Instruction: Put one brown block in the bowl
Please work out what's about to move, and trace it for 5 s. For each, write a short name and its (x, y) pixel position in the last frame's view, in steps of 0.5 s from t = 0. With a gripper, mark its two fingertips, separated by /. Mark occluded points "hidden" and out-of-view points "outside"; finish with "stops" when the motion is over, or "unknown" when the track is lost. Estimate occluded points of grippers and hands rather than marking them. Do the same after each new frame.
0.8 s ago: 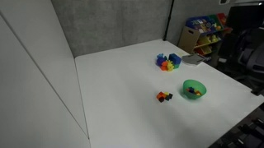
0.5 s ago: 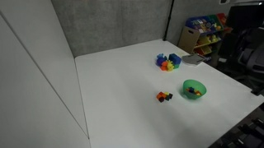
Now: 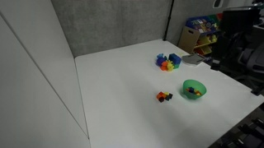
gripper: (225, 62)/(216, 70) (202, 63)/(192, 70) (186, 71)/(177, 78) (177, 83)/(167, 89) (174, 88)/(163, 94) (172, 91)/(162, 97) (168, 97)/(159, 102) (168, 100)/(158, 105) (167, 101)/(157, 106) (164, 100)/(155, 104) (161, 99)/(155, 103)

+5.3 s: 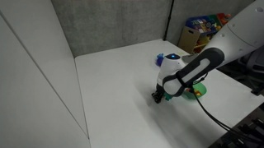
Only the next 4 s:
brown block: (159, 100) (160, 91) (173, 83) (193, 82) (198, 85) (196, 89) (195, 92) stops
gripper: (160, 100)/(156, 102) (161, 91)/(158, 92) (174, 82)/(171, 83) (196, 81)/(193, 82) (207, 81)/(199, 84) (212, 71)/(200, 76) (224, 60)/(212, 64) (247, 43)/(234, 48) (259, 35)/(246, 39)

